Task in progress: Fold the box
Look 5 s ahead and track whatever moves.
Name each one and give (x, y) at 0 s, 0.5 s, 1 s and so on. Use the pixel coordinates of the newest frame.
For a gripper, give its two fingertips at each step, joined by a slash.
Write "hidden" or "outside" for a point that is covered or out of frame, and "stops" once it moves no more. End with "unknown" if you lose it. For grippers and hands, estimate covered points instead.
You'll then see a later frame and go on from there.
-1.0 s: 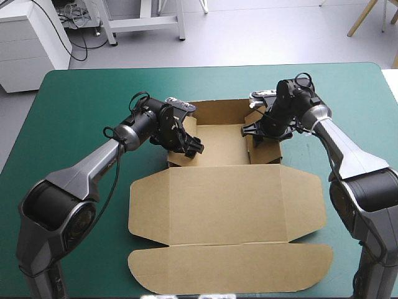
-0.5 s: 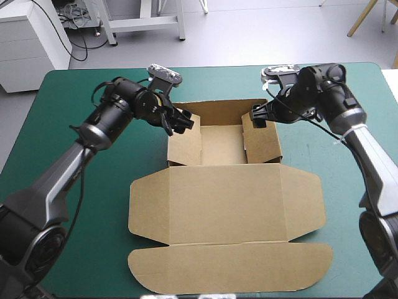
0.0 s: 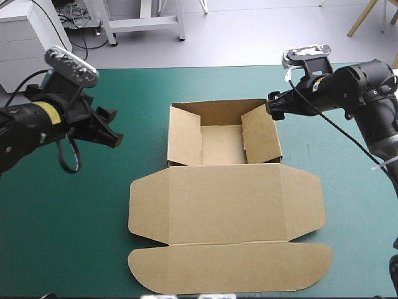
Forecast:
brown cardboard box: (228, 196) (228, 196) (228, 196) (246, 192) (294, 179) (332, 176) (345, 177) stops
left gripper: (116, 111)/(121, 138) (93, 176)/(102, 209) (94, 202)/(106, 235) (96, 207)/(109, 240) (95, 206)/(108, 239) (95, 206)/(108, 239) (95, 206)/(108, 239) (95, 206)/(108, 239) (95, 204)/(108, 238) (92, 217)/(103, 256) (86, 236)/(95, 283)
right gripper: (272, 96)/(276, 117) (260, 106)/(264, 124) (260, 123)/(264, 134) (276, 124)/(280, 133) (341, 121)/(343, 130) outside outside outside (346, 77)/(340, 85) (344, 127)/(333, 145) (340, 198)/(323, 228)

